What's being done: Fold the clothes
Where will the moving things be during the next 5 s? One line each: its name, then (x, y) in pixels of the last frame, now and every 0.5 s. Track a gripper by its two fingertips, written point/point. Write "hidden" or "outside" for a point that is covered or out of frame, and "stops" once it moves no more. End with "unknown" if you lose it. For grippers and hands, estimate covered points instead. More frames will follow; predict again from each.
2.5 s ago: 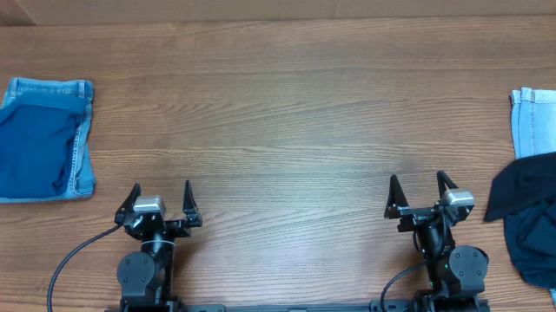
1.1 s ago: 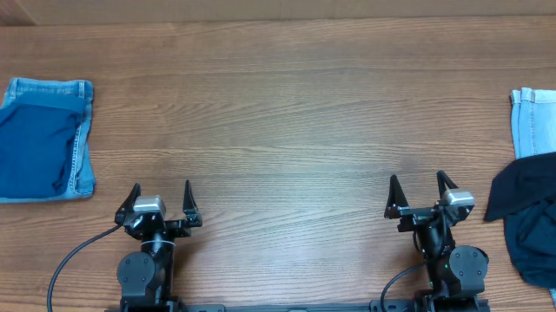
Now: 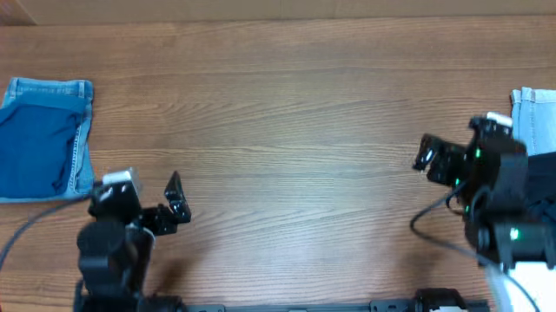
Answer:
dark navy T-shirt: (539, 239) (539, 239) (539, 239) (539, 239) (537, 217) (434, 132) (349, 144) (328, 154) (328, 154) (333, 151) (353, 132)
robot's left gripper: (123, 184)/(175, 174) (143, 164)/(190, 157) (143, 166)/(191, 159) (143, 167)/(191, 160) (143, 165)/(191, 158) (143, 164)/(191, 157) (143, 164)/(191, 157) (142, 156)/(190, 149) (145, 154)/(192, 147) stops
robot's right gripper: (423, 138)/(472, 154) outside outside outside outside (392, 44)/(392, 44) (267, 70)/(267, 70) (377, 103)/(415, 110) (427, 170)/(461, 193) (428, 204)/(428, 204) (438, 51)/(439, 51)

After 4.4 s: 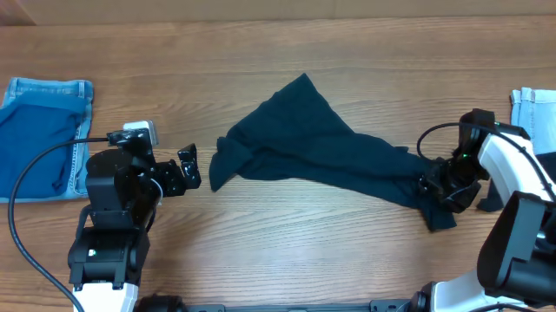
dark navy T-shirt: (328, 154) (352, 136) (358, 114) (371, 114) (385, 114) (385, 114) (372, 110) (333, 99) (301, 116) (264, 123) (232, 109)
robot's left gripper: (145, 153)/(192, 146) (144, 151)/(191, 144) (145, 151)/(192, 144) (250, 138)/(285, 148) (294, 163)/(323, 174) (295, 164)/(302, 166) (281, 136)/(281, 136) (150, 51)/(150, 51) (146, 58)/(146, 58) (139, 38)/(139, 38) outside
robot's right gripper: (422, 195)/(440, 208) (451, 87)/(451, 87) (473, 21)/(473, 21) (479, 30)/(480, 30) (479, 30)/(479, 31) (479, 30)/(479, 31) (478, 27)/(478, 27) (495, 29)/(495, 29) (426, 45)/(459, 52) (348, 102)/(372, 101) (254, 136)/(272, 124)

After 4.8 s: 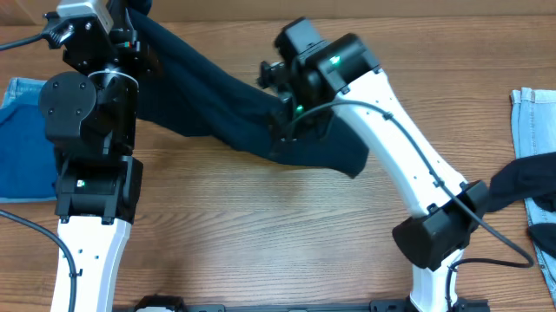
dark navy T-shirt: (233, 110) (231, 106) (230, 104) (231, 104) (234, 104) (239, 109) (246, 121) (245, 120) (245, 120) (251, 119) (263, 129)
robot's left gripper: outside outside (113, 1)/(113, 1) (114, 3)/(114, 3) (116, 6)/(116, 6) (124, 34)/(124, 34) (124, 37)/(124, 37) (122, 36)/(122, 36) (123, 37)/(123, 37) (123, 38)/(124, 38) (107, 65)/(107, 65)
robot's right gripper: (274, 136)/(292, 126) (253, 156)/(273, 143) (236, 161)/(250, 151) (241, 163)/(253, 155) (260, 161)/(260, 161) (326, 90)/(362, 73) (279, 168)/(303, 148) (261, 179)/(280, 159) (267, 173)/(272, 167) (311, 110)/(311, 110) (415, 76)/(415, 76)

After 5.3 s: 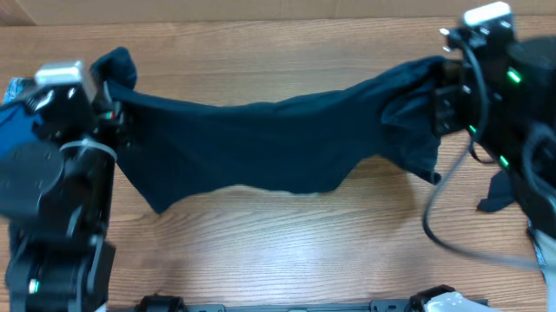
dark navy T-shirt: (271, 139) (283, 132) (282, 119) (268, 133) (268, 133) (271, 136) (281, 145) stops
robot's left gripper: (97, 71)/(98, 71) outside (157, 115)/(157, 115) (154, 135)/(163, 134) (152, 126)/(163, 125) (152, 126)/(163, 125) (151, 125)/(163, 124) (137, 107)/(179, 104) (145, 114)/(186, 110) stops
robot's right gripper: (435, 65)/(435, 65) outside (411, 101)/(415, 101) (379, 153)/(401, 153) (369, 176)/(387, 177) (397, 196)/(397, 196) (435, 212)/(435, 212) (420, 90)/(440, 99) (406, 145)/(430, 154) (401, 152)/(419, 159) (435, 180)/(435, 180)

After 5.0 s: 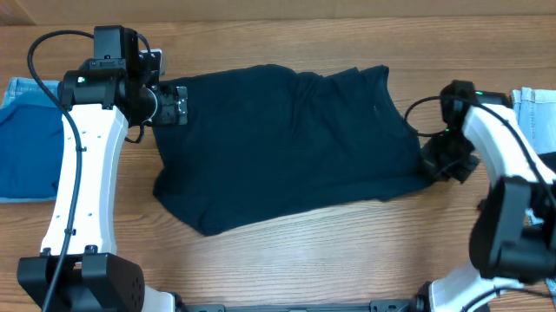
dark navy T-shirt: (280, 144) (285, 146) (285, 146) (287, 146) (302, 143) (318, 140) (318, 140) (316, 138) (313, 135) (311, 118) (309, 117)
robot's left gripper: (146, 114)/(186, 110) (146, 113)/(186, 110) (145, 102)/(186, 98) (163, 113)/(199, 109) (162, 113)/(201, 109) (175, 123)/(207, 119) (231, 99)/(234, 99) (237, 107)/(238, 107) (226, 101)/(228, 100) (211, 84)/(221, 82) (207, 86)/(226, 83)
robot's right gripper: (439, 181)/(439, 181) (443, 187)/(452, 193) (389, 68)/(416, 74) (364, 85)/(386, 88) (427, 101)/(427, 101) (435, 85)/(464, 102) (434, 119)/(462, 135) (417, 107)/(441, 118) (388, 100)/(409, 108) (379, 75)/(408, 83) (398, 73)/(436, 86)

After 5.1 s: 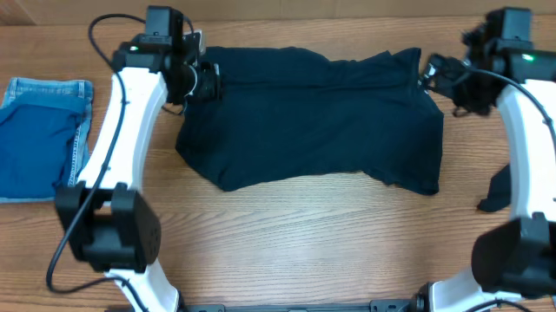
dark navy T-shirt: (308, 117) (308, 117) (308, 117) (308, 117) (308, 117) (308, 117) (308, 118) (308, 119) (312, 128) stops
robot's left gripper: (199, 94)/(221, 90) (213, 163)/(234, 166) (200, 163)/(223, 168) (211, 174)/(212, 174) (209, 176)/(209, 176) (209, 174)/(209, 174) (209, 174)/(209, 174) (201, 160)/(201, 160) (180, 166)/(180, 166) (175, 157)/(175, 157) (182, 151)/(182, 151)
robot's right gripper: (418, 84)/(460, 102) (417, 151)/(456, 175) (417, 151)/(456, 176) (417, 151)/(456, 176) (425, 156)/(457, 177) (417, 165)/(447, 184) (428, 184)/(428, 185) (437, 179)/(437, 179) (459, 191)/(460, 191) (461, 187)/(461, 187) (452, 162)/(452, 162)

